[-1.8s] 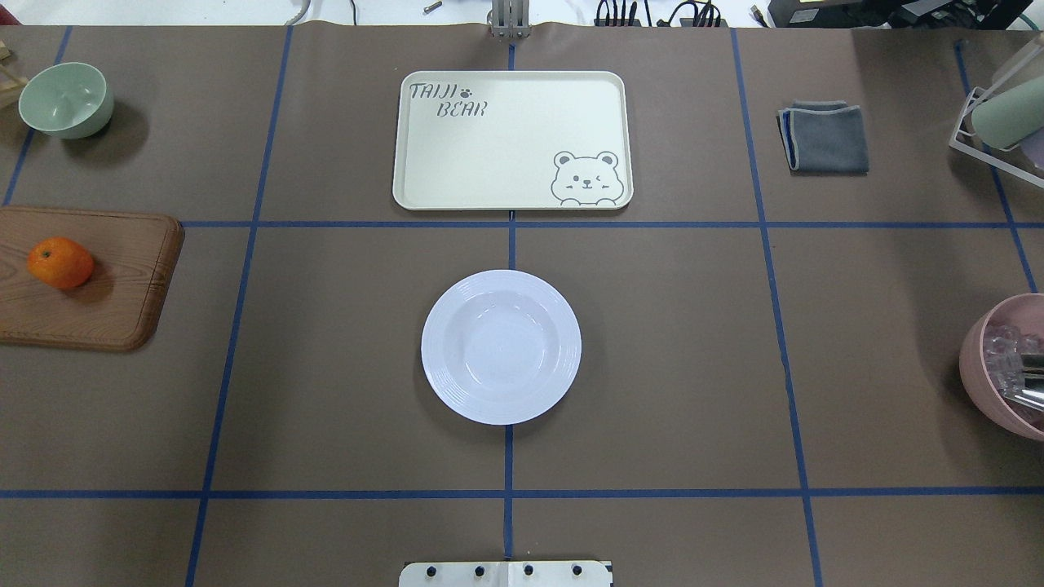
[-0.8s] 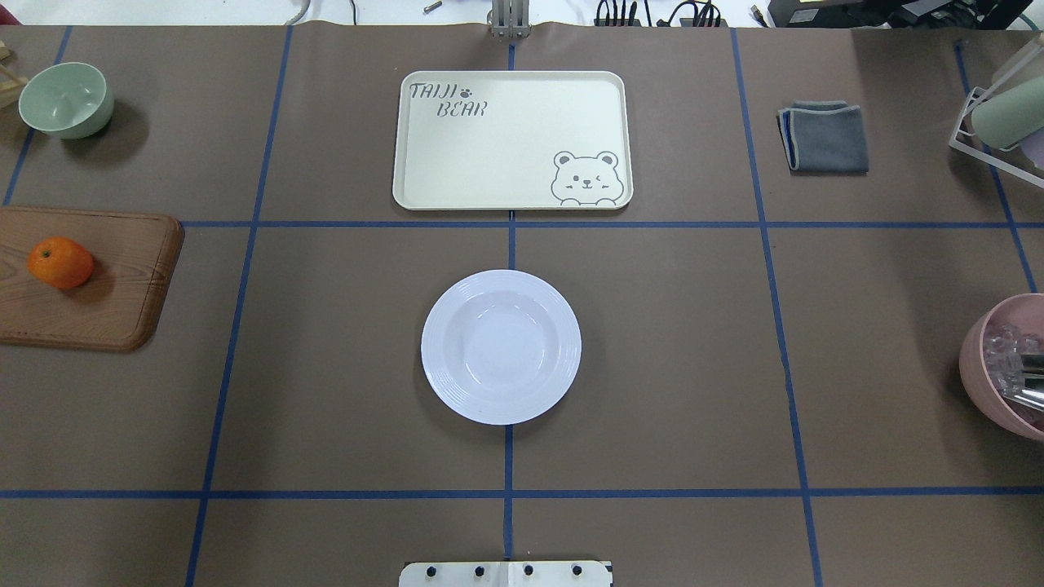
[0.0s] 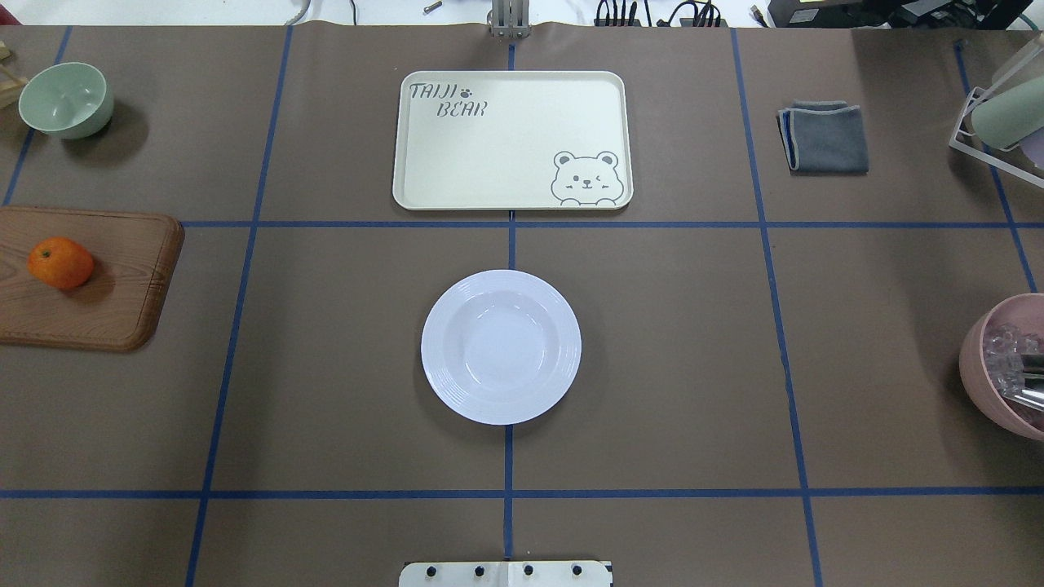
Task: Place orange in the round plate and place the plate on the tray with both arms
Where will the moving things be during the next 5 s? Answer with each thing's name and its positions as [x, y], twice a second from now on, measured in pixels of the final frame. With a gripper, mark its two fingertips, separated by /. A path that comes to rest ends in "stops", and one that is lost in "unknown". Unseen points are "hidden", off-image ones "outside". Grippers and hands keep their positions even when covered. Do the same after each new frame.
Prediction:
orange: [60, 263] [60, 263] [60, 263] [60, 263] [60, 263] [61, 263] [66, 264] [71, 266] [77, 267] [171, 264] [301, 286]
robot's left gripper: outside outside outside outside/[32, 245] [2, 235]/[61, 249] [18, 239]/[76, 251] [26, 247]/[83, 258] [39, 254]/[93, 264] [67, 259]/[108, 266] [112, 243]/[157, 242] [286, 279]/[336, 272]

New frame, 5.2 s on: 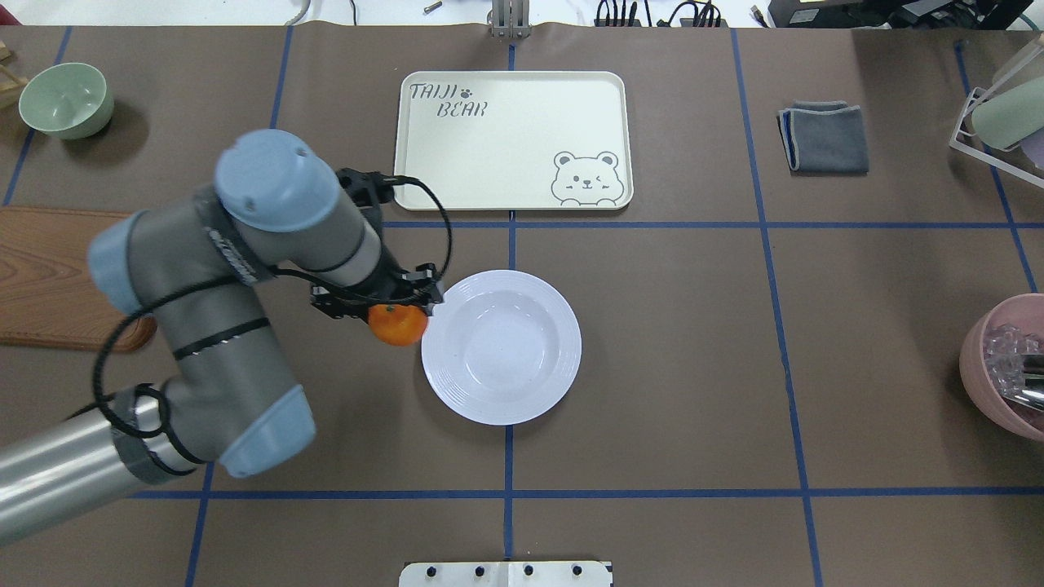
orange: [396, 320] [487, 333] [501, 342] stops
robot's left gripper: [367, 309]/[419, 302] [466, 329]/[516, 322] [481, 340]/[529, 334] [484, 345]/[532, 340] [473, 325]/[533, 318] [408, 298]/[471, 292] [305, 262]/[369, 260] [185, 227]/[250, 231] [104, 205]/[170, 215] stops
robot's right gripper: outside outside outside outside [1025, 250]/outside [943, 236]/[995, 219] [773, 263]/[825, 263] [624, 319]/[677, 330] [574, 353]/[627, 362] [568, 348]/[606, 365] [555, 339]/[593, 357]

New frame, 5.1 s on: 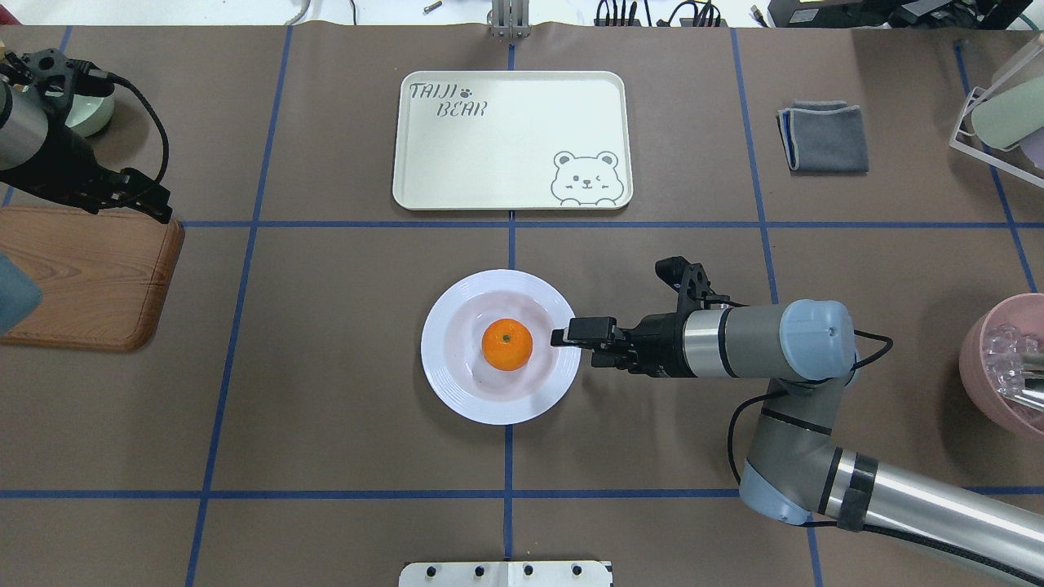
orange: [507, 344] [507, 344] [507, 344] [507, 344] [506, 344] [505, 344] [492, 339] [483, 331] [484, 282] [485, 234] [487, 187]
white round plate: [501, 347] [501, 347] [501, 347] [500, 347] [499, 347] [499, 347] [486, 342] [478, 334] [480, 286] [481, 237] [484, 191]
robot's left gripper: [100, 206]/[166, 216] [99, 205]/[165, 215] [99, 205]/[165, 214] [97, 202]/[164, 211] [95, 200]/[161, 209] [95, 200]/[161, 209] [96, 200]/[162, 209] [96, 200]/[162, 209] [97, 199]/[163, 209] [95, 196]/[162, 205] [70, 180]/[139, 188]
robot's right gripper: [551, 339]/[588, 357] [539, 341]/[577, 360] [536, 340]/[569, 360] [534, 340]/[563, 360] [531, 343]/[558, 361] [530, 346]/[555, 363] [533, 352]/[541, 357] [525, 346]/[528, 348] [519, 333]/[521, 334] [523, 291]/[524, 293] [521, 211]/[522, 213]

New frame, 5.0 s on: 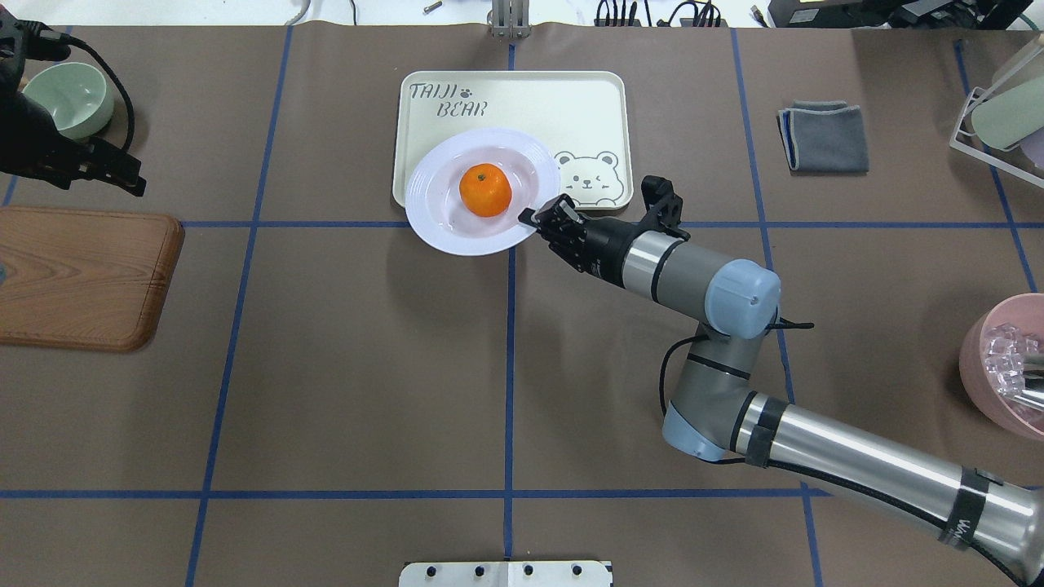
orange: [486, 189] [497, 165] [508, 141] [516, 130] [517, 135] stops
white round plate: [483, 192] [495, 167] [506, 143] [514, 131] stops
robot's left gripper: [71, 181]/[140, 189] [62, 177]/[133, 185] [62, 177]/[133, 185] [62, 176]/[133, 184] [63, 175]/[134, 182] [62, 175]/[133, 182] [50, 169]/[121, 179] outside/[63, 188] outside outside outside
robot's right gripper: [522, 216]/[523, 218] [531, 169]/[532, 172] [532, 155]/[532, 158] [533, 157]/[534, 160] [531, 159]/[539, 190] [554, 207]/[573, 255] [601, 262]/[643, 282] [695, 227]/[743, 228] [854, 210]/[903, 197] [1012, 208]/outside outside

